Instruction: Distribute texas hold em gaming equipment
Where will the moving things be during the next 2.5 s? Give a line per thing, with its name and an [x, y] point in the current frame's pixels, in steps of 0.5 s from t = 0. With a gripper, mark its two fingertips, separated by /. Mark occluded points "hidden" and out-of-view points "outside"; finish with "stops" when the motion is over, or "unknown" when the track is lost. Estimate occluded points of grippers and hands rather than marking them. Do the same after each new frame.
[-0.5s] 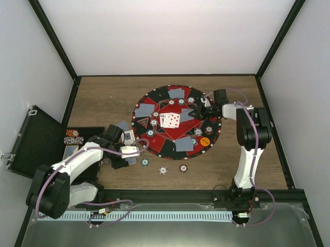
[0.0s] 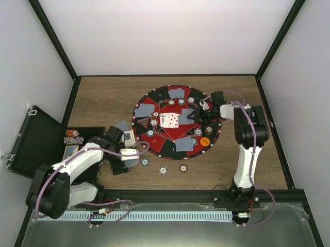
left gripper: [127, 170]/[125, 154] [127, 156]/[125, 143] [121, 131]/[110, 126] [119, 123]/[104, 120] [113, 123]/[91, 122] [112, 119]/[89, 118]
right gripper: [188, 118]/[189, 115] [194, 111]/[191, 105] [211, 118]/[212, 110] [220, 123]/[224, 113] [219, 129]/[221, 122] [219, 129]/[220, 120]

